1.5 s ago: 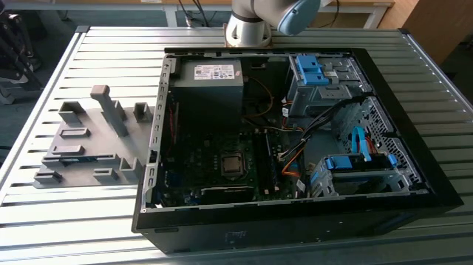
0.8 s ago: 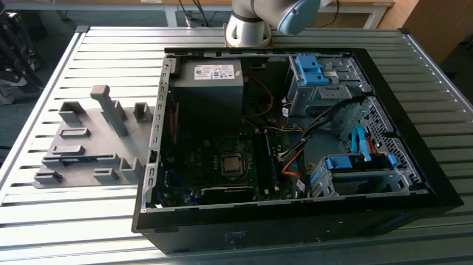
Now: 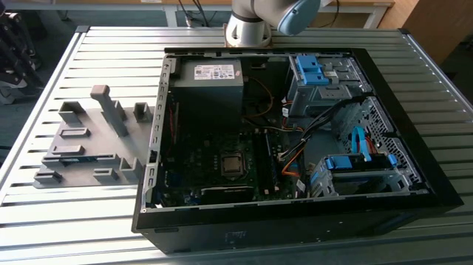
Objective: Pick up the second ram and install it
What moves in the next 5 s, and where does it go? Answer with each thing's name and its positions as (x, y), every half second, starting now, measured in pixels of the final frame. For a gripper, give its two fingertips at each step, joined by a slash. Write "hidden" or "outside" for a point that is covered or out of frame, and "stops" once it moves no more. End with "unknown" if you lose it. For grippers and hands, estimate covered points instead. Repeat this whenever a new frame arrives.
gripper: (38, 87)/(35, 94) (39, 87)/(35, 96) (40, 88)/(36, 97) (40, 88)/(36, 98) (40, 89)/(36, 99) (42, 91)/(38, 100) (42, 91)/(39, 101) (43, 93)/(39, 102) (42, 95)/(38, 105) (42, 98)/(38, 107) (43, 99)/(39, 109)

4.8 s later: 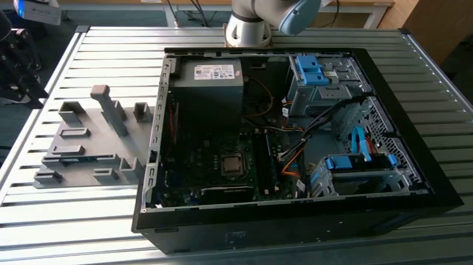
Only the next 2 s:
gripper: (43, 98)/(38, 108) (44, 100)/(39, 110) (45, 103)/(40, 113) (46, 107)/(41, 116) (47, 110)/(43, 120)

